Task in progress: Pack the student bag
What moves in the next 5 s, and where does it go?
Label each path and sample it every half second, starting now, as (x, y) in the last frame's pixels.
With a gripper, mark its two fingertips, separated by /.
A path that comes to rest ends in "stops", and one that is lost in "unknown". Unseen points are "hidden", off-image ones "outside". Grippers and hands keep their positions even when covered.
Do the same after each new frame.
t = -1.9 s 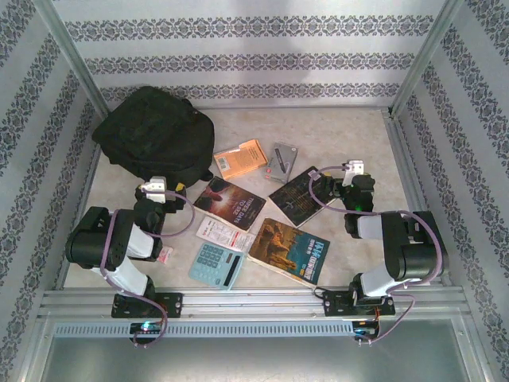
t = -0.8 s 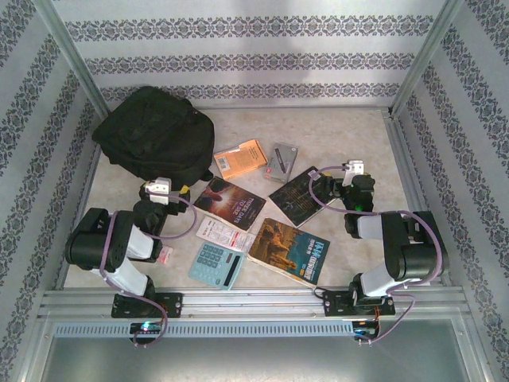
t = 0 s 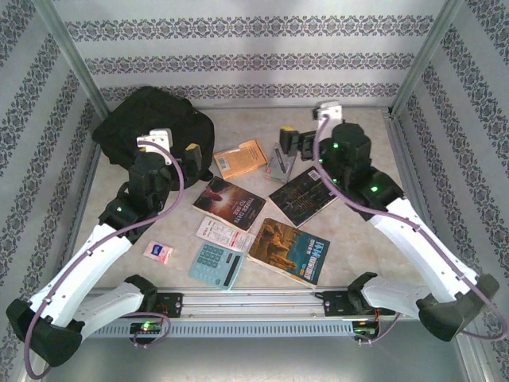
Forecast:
black backpack: (156, 137) (156, 137) (156, 137) (156, 136) (180, 142) (207, 161) (213, 177) (212, 181) (212, 181) (209, 180) (206, 178)
robot's left gripper: (158, 147)/(193, 147) (186, 145)/(216, 149) (204, 150)/(221, 154) (208, 153)/(208, 154) (212, 127)/(213, 127) (252, 185)/(253, 185) (236, 227)/(237, 231) (229, 187)/(246, 202) (228, 187)/(238, 184) (235, 187)/(243, 180) (239, 178)/(245, 170)
robot's right gripper: (287, 127)/(320, 121) (275, 159)/(301, 159) (267, 176)/(288, 175) (267, 182)/(281, 181) (281, 177)/(297, 178) (315, 176)/(333, 181) (288, 182)/(307, 185) (267, 164)/(283, 166) (256, 168)/(265, 170) (258, 166)/(258, 166) (251, 162)/(251, 162)

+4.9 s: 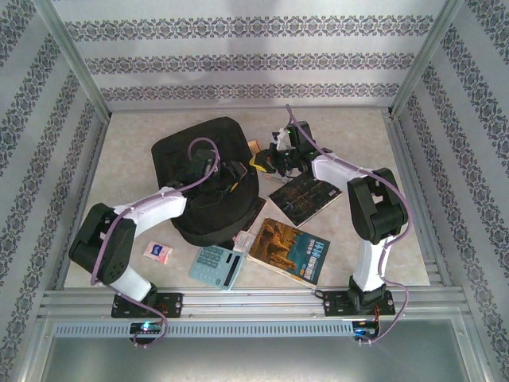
black backpack: (207, 179) (205, 176) (207, 174) (209, 172) (210, 169) (213, 164) (219, 157) (224, 156) (225, 156) stops
robot's left gripper: (239, 180)/(245, 171) (239, 173)/(244, 166) (243, 165)/(243, 164) (242, 162)/(243, 162) (240, 165)/(240, 164) (233, 175)/(233, 175) (225, 188)/(225, 187) (224, 187)/(224, 187) (241, 181)/(241, 181) stops
robot's right gripper: (252, 164)/(252, 164) (250, 161)/(250, 161) (250, 158)/(250, 158) (254, 158)/(254, 158) (256, 158)/(256, 158) (258, 153)/(258, 153) (267, 150)/(267, 150) (270, 137)/(284, 146) (270, 160)/(282, 170) (254, 169)/(261, 175) (259, 175)/(259, 175)

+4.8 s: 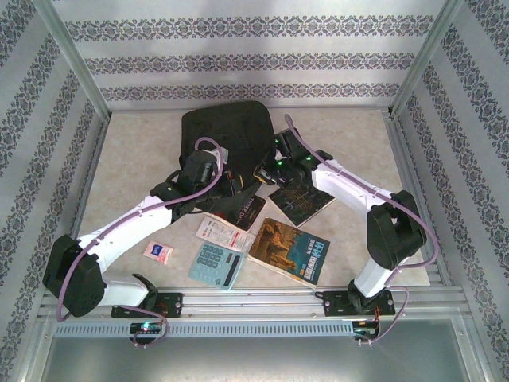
black backpack: (227, 156) (230, 155) (233, 154) stops
robot's left gripper: (241, 181)/(241, 181) (231, 183)/(231, 183) (212, 181)/(212, 180) (215, 181)/(215, 181) (235, 180)/(235, 180) (242, 182)/(243, 182) (240, 180)/(241, 180) (240, 180)/(241, 180) (239, 181)/(240, 181) (230, 182)/(231, 182) (222, 179)/(222, 179)
robot's right gripper: (257, 176)/(257, 176) (264, 172)/(264, 172) (272, 170)/(272, 170) (275, 161)/(286, 168) (267, 170)/(277, 180) (259, 177)/(268, 188) (264, 184)/(266, 186) (262, 174)/(279, 194) (260, 187)/(266, 194) (264, 191)/(264, 191) (264, 188)/(264, 188)

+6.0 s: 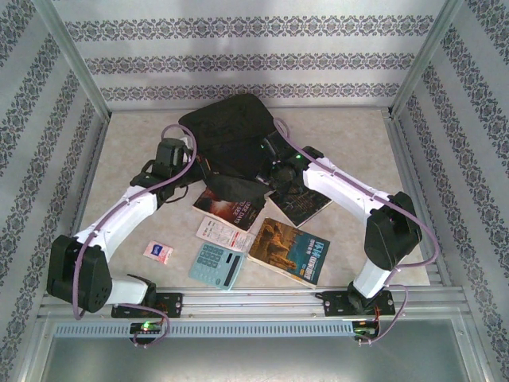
black backpack: (234, 148) (232, 145) (230, 143) (227, 143) (225, 145) stops
robot's left gripper: (205, 165)/(205, 165) (199, 159)/(200, 159) (193, 156)/(194, 156) (189, 151)/(190, 151) (181, 158)/(195, 152) (183, 170)/(198, 162) (194, 162)/(203, 159) (200, 167)/(206, 164) (206, 165)/(207, 165) (209, 162)/(209, 162) (209, 162)/(209, 162)
robot's right gripper: (266, 182)/(266, 182) (265, 178)/(265, 178) (262, 172)/(262, 172) (260, 168)/(260, 168) (262, 177)/(262, 177) (257, 181)/(257, 181) (257, 182)/(257, 182) (257, 182)/(257, 182) (249, 181)/(263, 186) (224, 186)/(238, 200) (224, 175)/(234, 189)

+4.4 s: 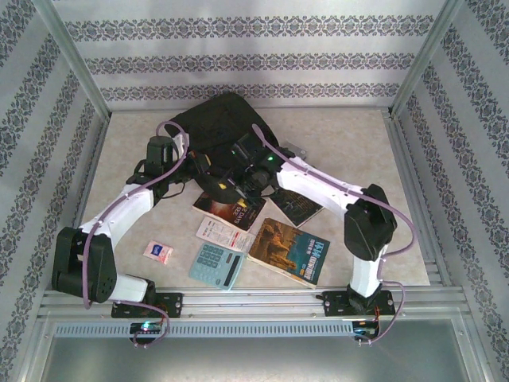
black backpack: (225, 148) (225, 148) (225, 148) (224, 148) (224, 147) (223, 147) (222, 146) (219, 150) (216, 152) stops
robot's left gripper: (209, 162)/(209, 161) (209, 162)/(209, 162) (209, 162)/(209, 162) (199, 164)/(200, 164) (197, 161)/(198, 161) (191, 158)/(192, 158) (187, 156)/(187, 156) (161, 152)/(178, 149) (192, 159)/(215, 164) (219, 159)/(241, 173) (226, 157)/(247, 166)
robot's right gripper: (226, 187)/(239, 201) (223, 176)/(233, 189) (232, 182)/(232, 182) (237, 181)/(237, 181) (240, 176)/(240, 176) (245, 172)/(245, 172) (242, 169)/(242, 169) (245, 177)/(245, 177) (247, 177)/(261, 180) (272, 161)/(286, 166) (277, 150)/(286, 156)

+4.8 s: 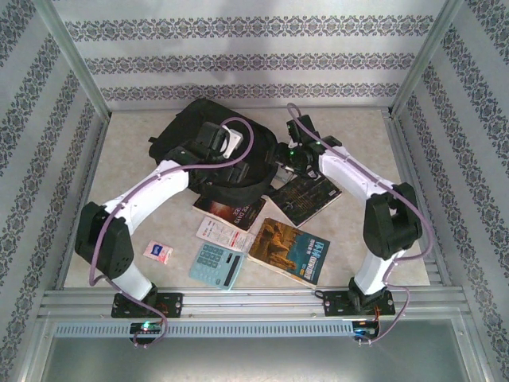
robot's left gripper: (220, 157)/(242, 169) (234, 157)/(255, 162) (243, 157)/(263, 156) (248, 159)/(264, 155) (256, 154)/(257, 153) (239, 147)/(240, 147) (239, 142)/(240, 142) (240, 128)/(241, 128) (224, 131)/(244, 131) (225, 137)/(241, 138) (231, 134)/(232, 134)
robot's right gripper: (272, 160)/(286, 166) (277, 152)/(279, 154) (269, 153)/(269, 153) (267, 150)/(267, 150) (267, 151)/(267, 151) (274, 154)/(274, 154) (275, 152)/(284, 159) (257, 146)/(257, 146) (233, 147)/(233, 147) (232, 142)/(232, 142) (234, 147)/(235, 148)

